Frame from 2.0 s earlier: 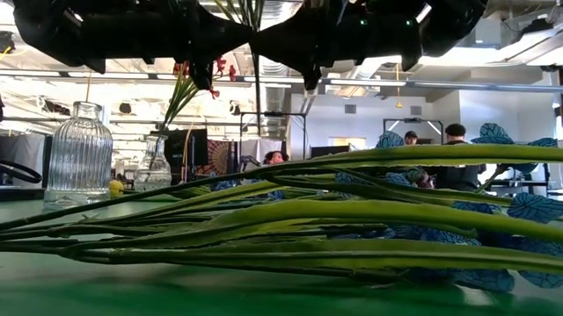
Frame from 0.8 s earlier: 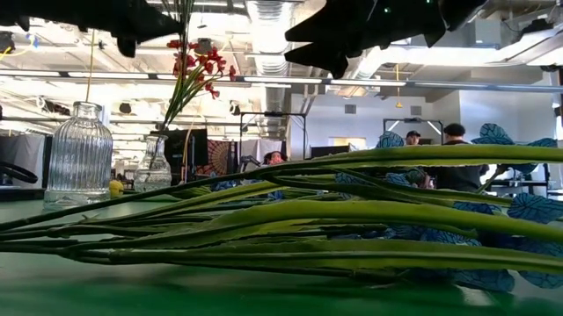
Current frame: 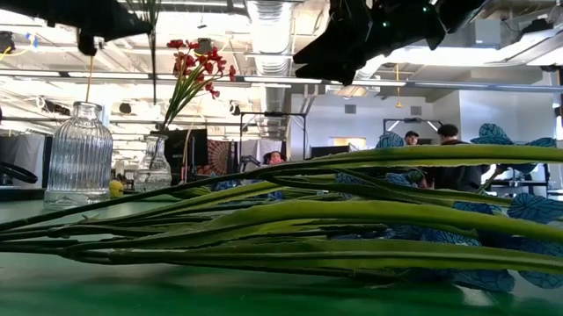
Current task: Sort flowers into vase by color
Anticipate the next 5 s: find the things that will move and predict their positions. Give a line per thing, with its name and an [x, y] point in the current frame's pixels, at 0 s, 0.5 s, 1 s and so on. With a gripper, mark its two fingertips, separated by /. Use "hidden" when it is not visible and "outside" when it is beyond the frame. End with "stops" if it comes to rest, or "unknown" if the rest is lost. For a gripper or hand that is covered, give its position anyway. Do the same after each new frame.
red flower sprig: [151, 26] [154, 34] [157, 41] [158, 51] [157, 64] [157, 81] [157, 95] [159, 99] [164, 101] stops
robot's left gripper: [152, 30]/[152, 30] [145, 36]/[145, 36] [151, 50]/[151, 50] [155, 63]/[155, 63] [160, 80]/[160, 80] [159, 100]/[159, 100] [154, 111]/[155, 111] [152, 120]/[158, 118] [145, 115]/[154, 114] [139, 112]/[148, 111] [154, 120]/[157, 114]
robot's right gripper: [292, 61]/[295, 75] [292, 60]/[294, 75] [290, 55]/[293, 70] [291, 55]/[293, 70] [292, 57]/[293, 72] [292, 57]/[293, 72] [292, 57]/[293, 72] [292, 57]/[293, 72] [292, 57]/[293, 72] [292, 57]/[293, 72] [301, 77]/[303, 92]

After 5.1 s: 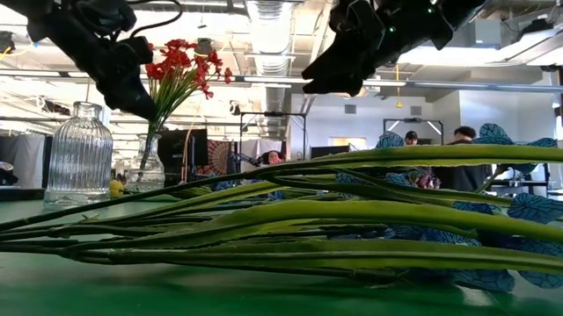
red flower sprig: hidden hidden hidden hidden hidden hidden hidden hidden [519, 138] [420, 83] [366, 43]
robot's left gripper: [157, 119]/[158, 113] [164, 79]/[153, 64] outside outside outside outside outside [181, 9]/outside [184, 5]/outside outside [231, 20]/outside
robot's right gripper: [301, 77]/[303, 92] [301, 77]/[303, 92] [301, 76]/[302, 91] [305, 66]/[303, 84] [420, 104]/[409, 128] outside outside outside [536, 160]/[537, 160] [387, 60]/[387, 59] [345, 32]/[345, 30]

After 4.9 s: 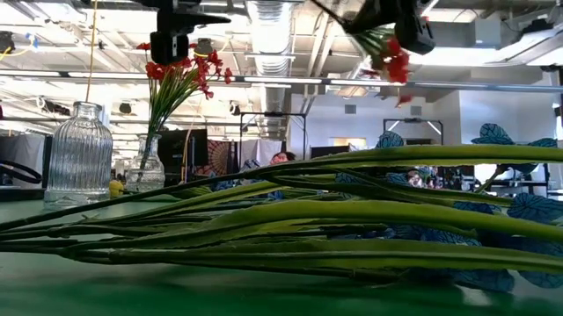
red flower sprig: [374, 44] [335, 42] [296, 39] [257, 37] [256, 31] [254, 25] [252, 15] [223, 4] [180, 6] [151, 13] [132, 17]
robot's left gripper: [230, 18]/outside [236, 15]/outside [232, 29]/[236, 4] [232, 35]/[236, 13] [233, 22]/[234, 19] [234, 22]/[234, 21] [238, 21]/[238, 21] [239, 6]/[239, 5] outside [160, 0]/[160, 0] [137, 1]/[137, 1]
robot's right gripper: [352, 29]/[352, 28] [293, 10]/[292, 8] [254, 30]/[253, 28] [242, 25]/[241, 23] [242, 26]/[242, 24] [243, 29]/[240, 20] [246, 37]/[244, 9] [278, 38]/[281, 14] [347, 97]/[348, 92] [346, 119]/[349, 114] [345, 118]/[348, 113]

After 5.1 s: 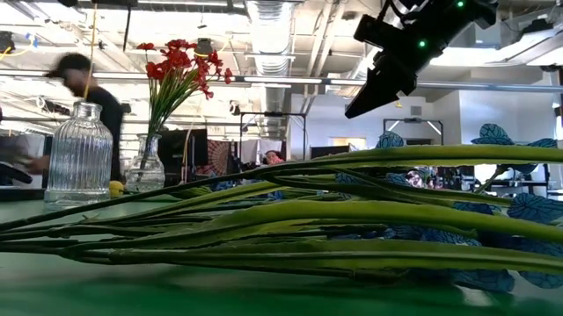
red flower sprig: [128, 18] [128, 19] [139, 21] [137, 21] [138, 29] [138, 39] [137, 51] [142, 62] [146, 73] [149, 83] [151, 93]
robot's left gripper: [138, 5]/[138, 5] [136, 21]/[136, 21] [144, 39]/[144, 39] [142, 45]/[142, 44] [142, 58]/[142, 58] [146, 71]/[146, 71] [147, 84]/[147, 84] [148, 92]/[148, 92] [150, 103]/[150, 103] [152, 115]/[152, 115] [148, 122]/[151, 120]
robot's right gripper: [345, 117]/[348, 112] [346, 116]/[348, 113] [347, 114]/[348, 112] [349, 111]/[349, 110] [351, 108]/[350, 108] [346, 104]/[347, 104] stops

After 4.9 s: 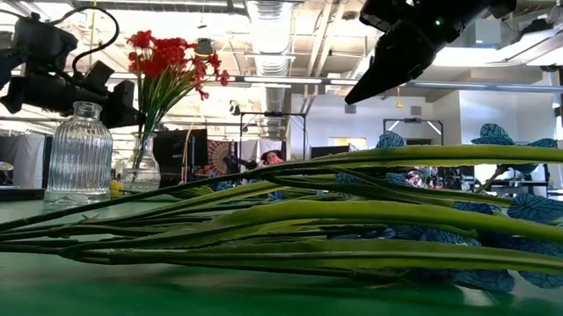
robot's left gripper: [148, 121]/[150, 120] [147, 118]/[154, 115] [145, 128]/[152, 123] [141, 120]/[150, 115] [122, 123]/[133, 118] [117, 100]/[125, 91] [116, 24]/[112, 3] [121, 2]/outside outside outside outside
robot's right gripper: [345, 103]/[346, 103] [345, 103]/[346, 103] [346, 105]/[345, 103] [345, 108]/[344, 105] [343, 110]/[344, 108] [344, 112]/[345, 110] [343, 108]/[347, 111] [343, 105]/[348, 110] [347, 113]/[352, 117] [349, 130]/[354, 131] [354, 188]/[356, 182]

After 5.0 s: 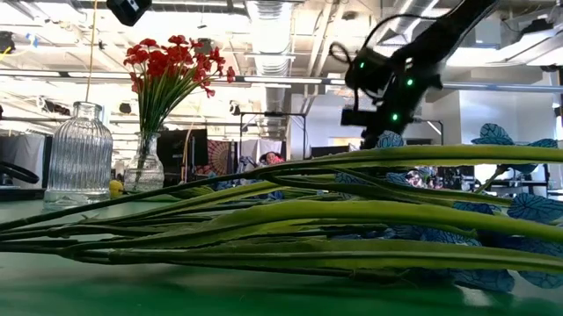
blue flower sprig: [286, 180] [286, 180] [298, 141] [296, 82] [295, 18] hidden hidden [259, 20] stops
robot's right gripper: [354, 188]/[356, 182] [355, 217]/[356, 212] [349, 171]/[349, 170] [336, 109]/[336, 109] [305, 17]/[304, 18] outside outside outside outside outside outside

